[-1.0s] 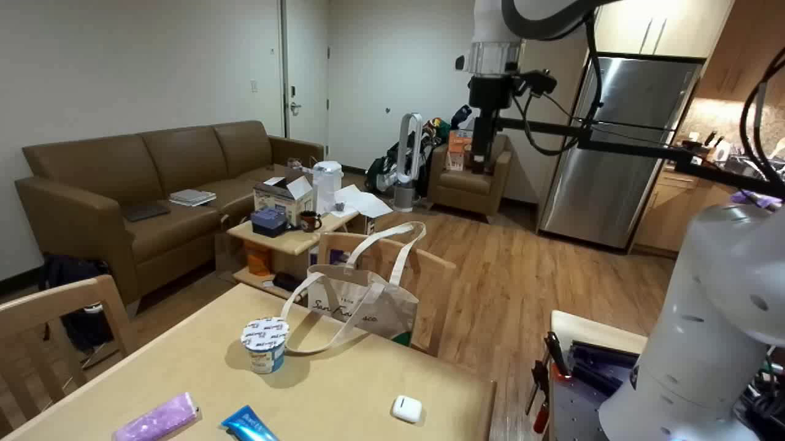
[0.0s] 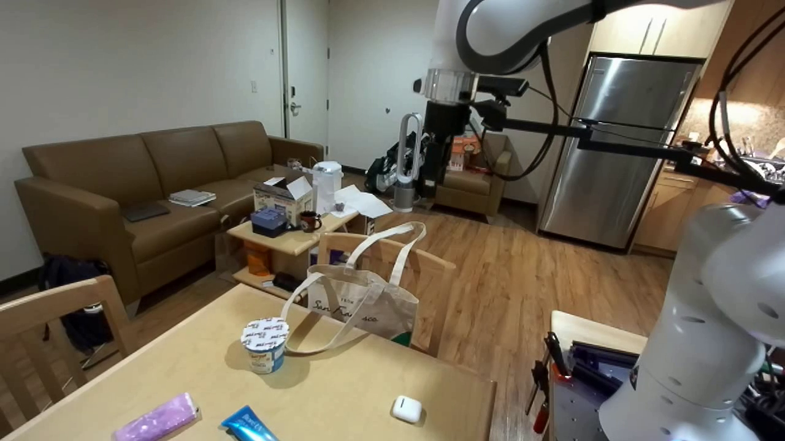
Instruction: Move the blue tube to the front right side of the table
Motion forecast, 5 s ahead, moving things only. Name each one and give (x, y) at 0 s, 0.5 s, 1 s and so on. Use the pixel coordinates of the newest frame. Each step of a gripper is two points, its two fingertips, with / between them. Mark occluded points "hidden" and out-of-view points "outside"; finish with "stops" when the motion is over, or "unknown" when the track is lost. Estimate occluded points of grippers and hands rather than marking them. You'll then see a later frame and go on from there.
gripper: (439, 184)/(430, 197) (397, 223)/(383, 243) (396, 227)/(380, 246) (356, 284)/(333, 312) (346, 297)/(318, 325) (334, 339)/(291, 364) (323, 345)/(278, 369) (288, 344)/(242, 367) (264, 356)/(217, 382) (267, 376)/(217, 403) (287, 425)/outside

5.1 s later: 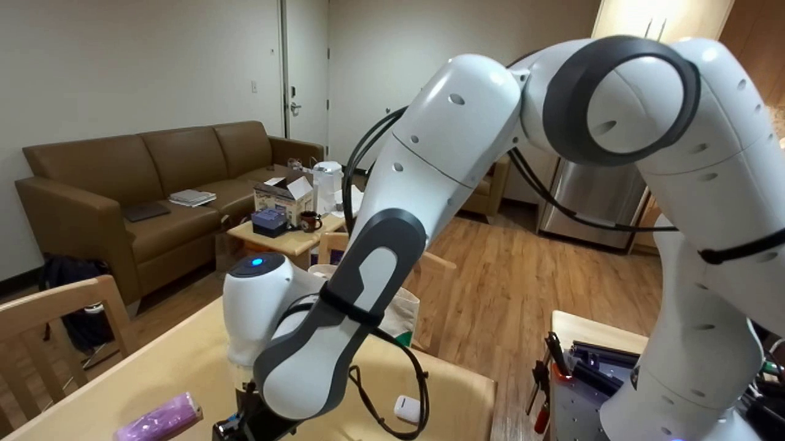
blue tube: (256, 436) (256, 436) hidden hidden hidden hidden hidden (399, 439) (406, 432) stops
gripper: (289, 431)/outside (295, 440)/outside (277, 440)/outside outside outside outside outside outside (422, 437)/(420, 440) (417, 419)/(408, 436) (395, 397)/(375, 429)

